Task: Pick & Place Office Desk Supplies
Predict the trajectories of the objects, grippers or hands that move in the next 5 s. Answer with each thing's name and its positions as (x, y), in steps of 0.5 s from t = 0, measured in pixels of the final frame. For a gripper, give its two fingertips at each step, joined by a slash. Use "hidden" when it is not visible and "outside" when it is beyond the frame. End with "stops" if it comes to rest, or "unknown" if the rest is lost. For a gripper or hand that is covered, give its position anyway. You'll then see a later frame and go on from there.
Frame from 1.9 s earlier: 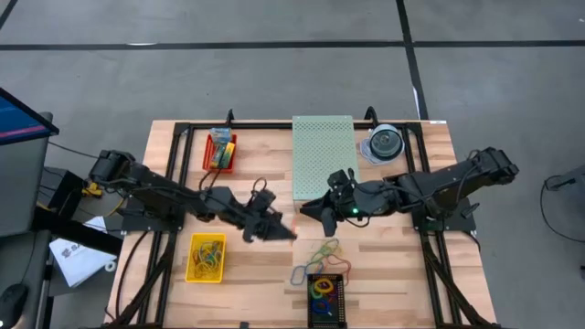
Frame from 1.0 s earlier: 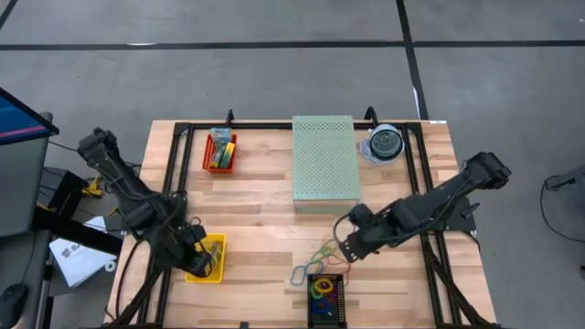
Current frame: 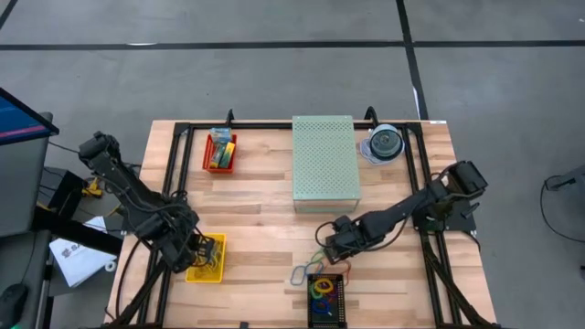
yellow rubber band: (328, 252) (328, 252) (328, 252) (328, 252) (328, 253) (329, 249) (330, 237) (316, 227) (299, 214) (295, 207) (293, 204)
robot's left gripper: (198, 246)/(198, 246) (204, 253)/(204, 253) (204, 257)/(213, 259) (204, 249)/(217, 251) (203, 252)/(216, 254) (205, 256)/(218, 258) (241, 254)/(242, 259) (264, 222)/(265, 226) (287, 215)/(284, 220) (298, 208)/(296, 214) (298, 207)/(297, 212)
robot's right gripper: (340, 253)/(348, 249) (338, 252)/(344, 249) (338, 251)/(338, 251) (339, 251)/(339, 251) (339, 254)/(339, 254) (340, 257)/(340, 257) (344, 241)/(344, 241) (318, 228)/(318, 228) (298, 210)/(298, 210) (296, 202)/(296, 202) (294, 200)/(294, 200)

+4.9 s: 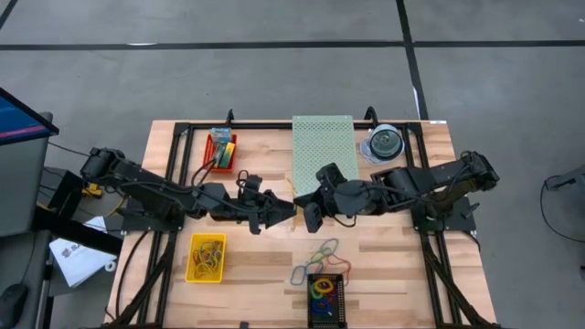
yellow rubber band: (292, 204) (293, 203) (295, 203) (283, 206) (252, 221) (222, 249) (209, 258) stops
robot's left gripper: (298, 206)/(297, 212) (298, 210)/(297, 212) (297, 210)/(297, 210) (292, 208)/(292, 208) (257, 225)/(257, 225) (221, 259)/(221, 259) (203, 258)/(203, 258) (197, 253)/(197, 253) (201, 256)/(201, 256) (214, 255)/(214, 255) (203, 254)/(203, 254)
robot's right gripper: (294, 200)/(294, 200) (293, 199)/(293, 199) (290, 200)/(293, 197) (294, 208)/(303, 201) (320, 236)/(329, 229) (331, 248)/(340, 243) (341, 243)/(350, 239) (339, 239)/(347, 234) (336, 248)/(345, 244) (336, 249)/(344, 246) (334, 245)/(343, 241)

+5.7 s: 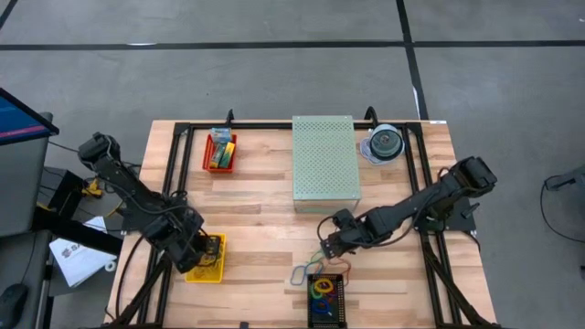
robot's left gripper: (209, 250)/(209, 250) (207, 249)/(210, 250) (209, 249)/(221, 252) (212, 251)/(223, 254) (214, 250)/(225, 254) (208, 247)/(218, 250) (207, 246)/(216, 248) (220, 232)/(227, 233) (232, 229)/(236, 231) stops

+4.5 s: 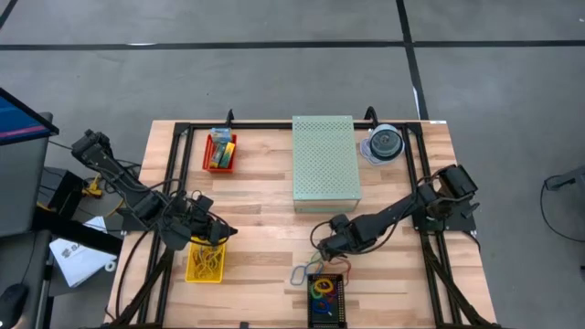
teal rubber band: (324, 251) (327, 252) (330, 252) (330, 249) (319, 233) (312, 222) (312, 221) (312, 222) hidden hidden hidden
robot's left gripper: (234, 229)/(238, 231) (234, 229)/(238, 230) (234, 230)/(238, 231) (255, 245)/(255, 249) (294, 225)/(294, 229) (313, 218)/(313, 222) (313, 221)/(313, 221) (299, 227)/(299, 227) (235, 261)/(235, 261) (203, 260)/(203, 260) (202, 249)/(206, 250)
robot's right gripper: (333, 245)/(342, 242) (335, 238)/(337, 237) (332, 243)/(332, 243) (336, 238)/(336, 238) (322, 221)/(322, 221) (314, 211)/(314, 211) (314, 211)/(314, 211) (308, 214)/(313, 210) (307, 214)/(315, 208) stops

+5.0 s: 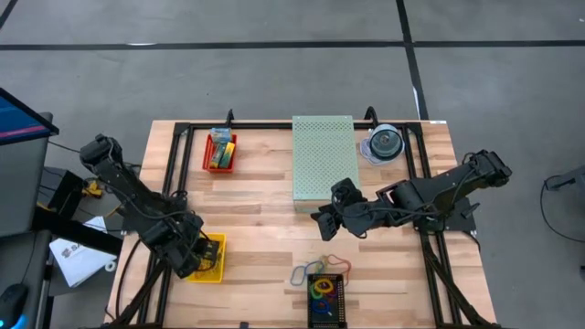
red rubber band: (340, 268) (340, 268) (340, 268) (340, 268) (340, 268) (340, 268) (340, 266) (341, 245) (336, 214) (320, 199) (302, 200)
robot's left gripper: (202, 249)/(206, 250) (201, 249)/(214, 254) (206, 245)/(218, 250) (243, 233)/(245, 239) (255, 217)/(255, 223) (257, 213)/(257, 218) (257, 213)/(257, 218) (257, 216)/(256, 222) (285, 215)/(284, 220) (300, 215)/(300, 218) (304, 206)/(305, 209)
robot's right gripper: (311, 215)/(318, 209) (311, 217)/(319, 211) (312, 217)/(320, 211) (339, 245)/(348, 240) (345, 263)/(352, 260) (347, 268)/(353, 264) (347, 263)/(347, 263) (354, 234)/(354, 234) (333, 209)/(333, 209) (323, 200)/(323, 200) (302, 199)/(302, 199)

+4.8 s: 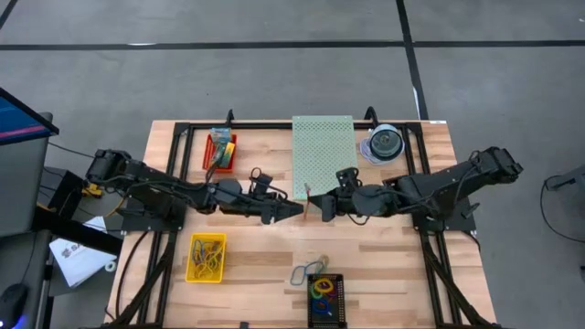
red rubber band: (306, 201) (296, 198) (295, 201) (289, 219) (230, 254) (218, 253) (211, 252) (211, 251) hidden (213, 250) (213, 250)
robot's left gripper: (303, 207)/(303, 210) (304, 206)/(305, 209) (304, 210)/(304, 210) (293, 233)/(293, 233) (225, 273)/(225, 273) (205, 258)/(205, 258) (203, 256)/(212, 258) (218, 252)/(230, 256) (259, 228)/(261, 234) (269, 214)/(265, 220) (269, 214)/(265, 220)
robot's right gripper: (309, 199)/(309, 199) (294, 196)/(294, 196) (297, 199)/(297, 199) (296, 202)/(302, 198) (297, 204)/(305, 198) (298, 204)/(306, 198) (299, 204)/(307, 198) (310, 210)/(319, 204) (331, 247)/(339, 243) (325, 261)/(332, 257) (322, 263)/(329, 259)

